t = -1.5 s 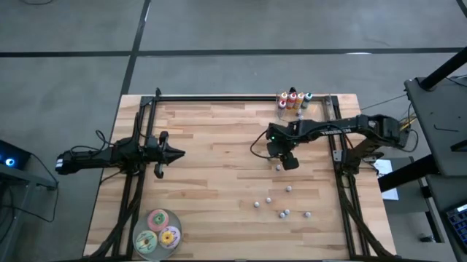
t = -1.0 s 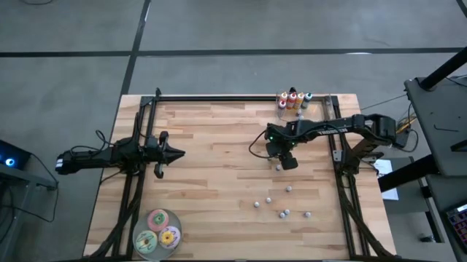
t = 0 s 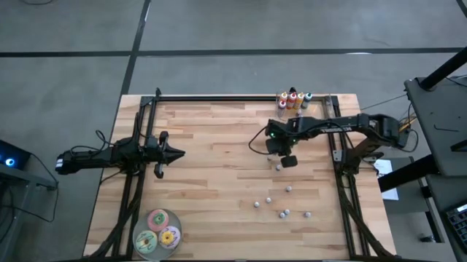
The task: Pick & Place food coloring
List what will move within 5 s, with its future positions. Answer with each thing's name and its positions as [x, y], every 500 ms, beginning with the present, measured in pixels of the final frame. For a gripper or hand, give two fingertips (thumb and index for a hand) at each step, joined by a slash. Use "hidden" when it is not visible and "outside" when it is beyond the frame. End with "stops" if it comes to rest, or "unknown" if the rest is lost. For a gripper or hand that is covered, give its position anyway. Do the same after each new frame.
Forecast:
right gripper: [279, 155]/[277, 151] [280, 135]/[279, 131] [281, 115]/[281, 111] [289, 101]/[289, 97] [291, 101]/[292, 97] [291, 103]/[293, 98] [292, 105]/[294, 100] [294, 105]/[297, 101] [298, 104]/[301, 100] [301, 103]/[304, 100] [303, 105]/[306, 102]
human hand: outside outside outside [332, 261]/[343, 258] [339, 259]/[343, 253] [334, 248]/[332, 240] [333, 249]/[331, 242] [336, 253]/[334, 245] [343, 258]/[344, 252] [353, 261]/[354, 254] [357, 260]/[357, 254]

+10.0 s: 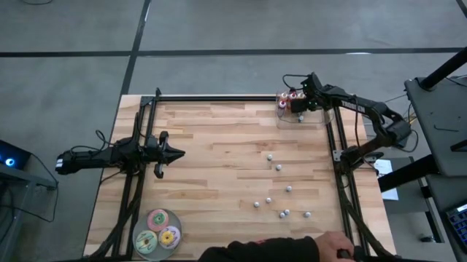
right gripper: [301, 110]/[306, 105] [294, 115]/[299, 110] [288, 121]/[292, 115] [282, 126]/[285, 119] [275, 135]/[278, 128] [269, 143]/[270, 136] [265, 150]/[266, 143] [267, 155]/[266, 147] [268, 159]/[267, 151] stops

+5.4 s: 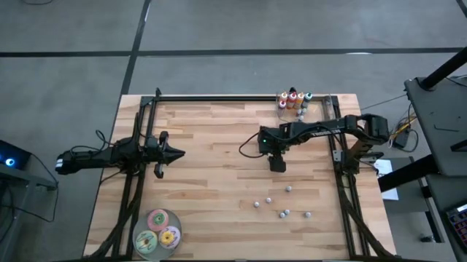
right gripper: [269, 161]/[269, 153] [269, 159]/[269, 155] [269, 159]/[269, 155] [270, 152]/[270, 148] [275, 137]/[276, 133] [283, 124]/[284, 120] [291, 116]/[293, 112] [297, 114]/[299, 111] [301, 114]/[304, 111] [303, 117]/[306, 114] [304, 118]/[307, 115]

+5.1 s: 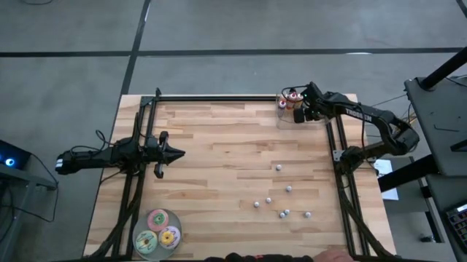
right gripper: [304, 119]/[307, 116] [304, 119]/[307, 116] [304, 119]/[307, 116] [304, 120]/[307, 117] [302, 120]/[308, 115] [299, 118]/[305, 113] [296, 116]/[302, 111] [293, 117]/[298, 112] [287, 125]/[291, 119] [282, 135]/[285, 129] [280, 144]/[282, 137]

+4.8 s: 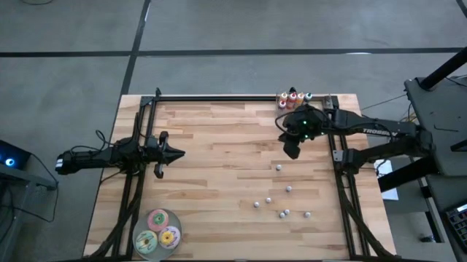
right gripper: [278, 140]/[281, 132] [284, 151]/[285, 143] [282, 159]/[282, 151] [280, 164]/[279, 156] [279, 169]/[278, 161] [279, 171]/[277, 163] [279, 172]/[277, 164] [279, 172]/[277, 164] [278, 170]/[277, 165] [276, 170]/[275, 165] [267, 166]/[267, 162]

